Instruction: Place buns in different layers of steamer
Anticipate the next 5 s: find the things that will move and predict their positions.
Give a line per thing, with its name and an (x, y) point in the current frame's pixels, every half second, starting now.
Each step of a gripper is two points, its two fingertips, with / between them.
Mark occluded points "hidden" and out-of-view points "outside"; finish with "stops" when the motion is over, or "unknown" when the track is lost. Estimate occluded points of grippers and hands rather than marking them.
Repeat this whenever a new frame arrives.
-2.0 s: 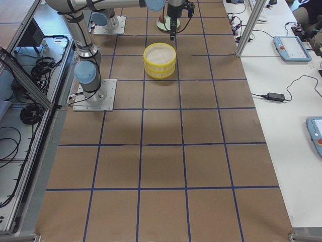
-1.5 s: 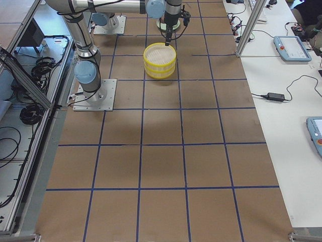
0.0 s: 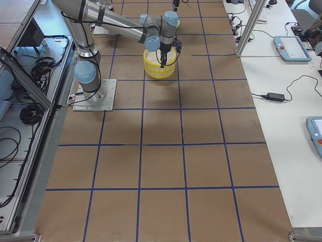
yellow steamer tier: (160, 57) (160, 57) (160, 57) (162, 55) (163, 53) (164, 51) (163, 52) stops
robot's left gripper: (173, 4)/(174, 10) (175, 7)/(176, 13) (176, 7)/(177, 14) (177, 10)/(178, 16) (173, 17)/(174, 23) (172, 18)/(173, 24) (174, 19)/(174, 21) (173, 22)/(173, 23) (160, 43)/(160, 44) (154, 49)/(154, 51) (163, 37)/(163, 42)
robot's right gripper: (161, 60)/(162, 67) (161, 65)/(161, 67) (161, 67)/(161, 68) (162, 64)/(162, 65) (168, 61)/(168, 61) (167, 61)/(167, 62) (166, 63)/(166, 64) (163, 65)/(164, 66) stops

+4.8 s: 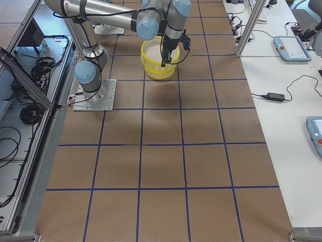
robot's left gripper: (159, 44)/(158, 48) (169, 25)/(170, 32) (171, 13)/(171, 19) (165, 14)/(164, 19) (162, 15)/(160, 20) (162, 17)/(161, 19) (163, 16)/(163, 17) (163, 17)/(163, 17) (164, 16)/(164, 17) (167, 14)/(167, 15) (168, 17)/(168, 18)

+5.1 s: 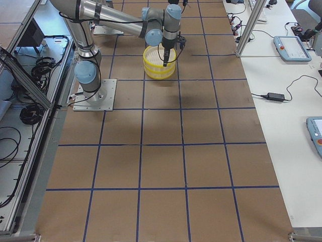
robot's left gripper: (168, 19)/(167, 20) (162, 34)/(162, 34) (159, 45)/(159, 47) (163, 30)/(163, 36) (169, 1)/(170, 8) outside stops
robot's right gripper: (165, 59)/(164, 66) (171, 55)/(170, 65) (171, 51)/(171, 61) (170, 45)/(170, 55) (171, 40)/(171, 50) (169, 36)/(170, 46) (168, 35)/(169, 45) stops

